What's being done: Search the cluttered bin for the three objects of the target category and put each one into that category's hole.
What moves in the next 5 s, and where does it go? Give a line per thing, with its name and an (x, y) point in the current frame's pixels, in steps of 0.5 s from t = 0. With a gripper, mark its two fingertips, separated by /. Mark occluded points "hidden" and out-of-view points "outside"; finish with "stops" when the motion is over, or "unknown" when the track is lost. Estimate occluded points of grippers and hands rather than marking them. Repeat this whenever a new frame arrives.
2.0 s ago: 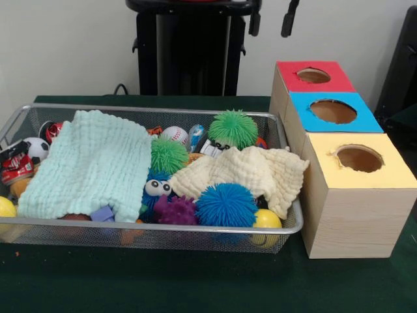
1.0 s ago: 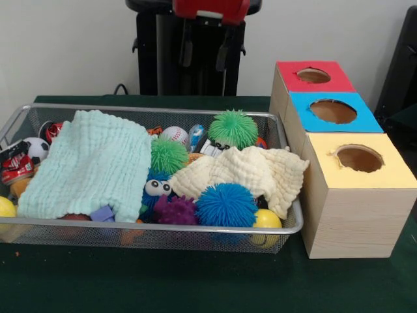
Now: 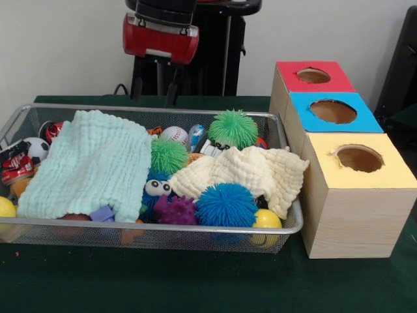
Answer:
mint green cloth: (91, 167) (91, 167) (91, 167) (91, 167) (83, 176) (79, 182) (94, 179) (130, 172) (168, 168) (172, 164) (182, 147)
gripper: (163, 106)/(137, 102) (144, 118)/(119, 114) (130, 122)/(107, 117) (122, 139)/(100, 135) (92, 177)/(68, 171) (79, 186)/(79, 186) (99, 180)/(99, 180) (161, 138)/(161, 138) (174, 133)/(174, 133) (182, 135)/(182, 135) (194, 116)/(194, 116)

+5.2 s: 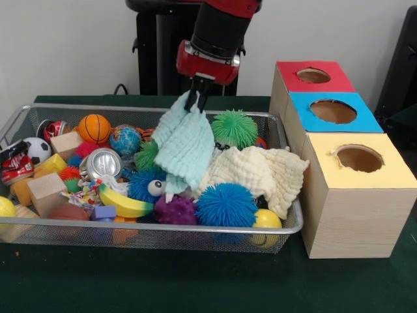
mint green cloth: (184, 142) (171, 132) (157, 129) (138, 136) (135, 138) stops
gripper: (190, 111)/(190, 111) (169, 97)/(169, 97) (144, 94)/(144, 94) (118, 114)/(101, 108) (124, 119)/(101, 112) (117, 111)/(92, 102) (88, 120)/(63, 111) (68, 143)/(44, 133) (67, 164)/(43, 156) (63, 185)/(39, 177) (62, 191)/(38, 183)

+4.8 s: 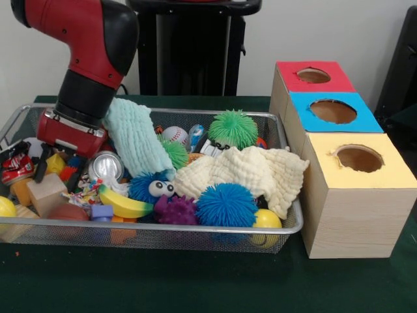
tan plush animal: (29, 187) (29, 187) (29, 187) (29, 187) (27, 188) (22, 197) stops
gripper: (62, 190)/(38, 182) (62, 190)/(38, 182) (58, 174)/(35, 166) (59, 158)/(37, 149) (53, 165)/(32, 156) (48, 177)/(25, 168) (47, 179)/(25, 170) (44, 167)/(21, 157) (42, 165)/(18, 155) (43, 173)/(19, 163) (44, 177)/(20, 168)

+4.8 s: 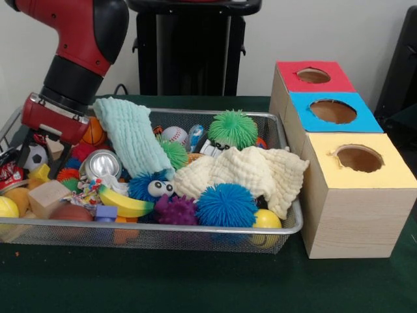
gripper: (44, 176)/(20, 167) (44, 177)/(20, 169) (44, 178)/(19, 171) (45, 178)/(20, 173) (46, 180)/(21, 176) (47, 182)/(21, 179) (45, 183)/(20, 181) (45, 185)/(19, 185) (45, 194)/(19, 197) (34, 222)/(5, 227) (36, 222)/(7, 228)

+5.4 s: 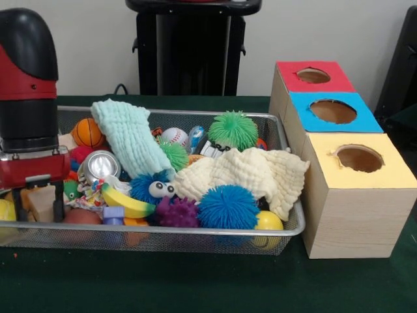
gripper: (54, 227)/(28, 233) (57, 220)/(33, 225) (73, 215)/(51, 220) (99, 208)/(79, 213) (91, 187)/(71, 191) (66, 166)/(44, 168) (56, 175)/(35, 178) (58, 188)/(38, 192) (51, 197)/(29, 200) (40, 208)/(24, 209) (31, 211)/(29, 211)

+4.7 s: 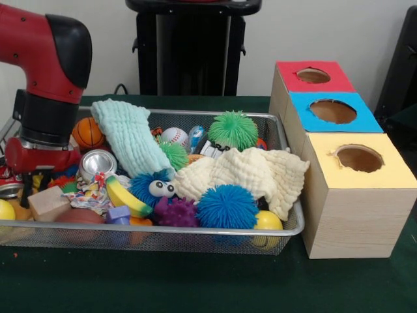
tan plush animal: (22, 205) (22, 205) (17, 158) (23, 112) (90, 97) (157, 77) (212, 49) (245, 25) (263, 27) (279, 37) (294, 42)
gripper: (31, 210)/(29, 211) (30, 202)/(28, 202) (26, 149)/(24, 149) (10, 104)/(7, 104) (87, 94)/(84, 94) (177, 74)/(175, 74) (223, 42)/(221, 42) (255, 21)/(252, 21) (268, 26)/(266, 25) (285, 37)/(283, 37) (298, 43)/(297, 42)

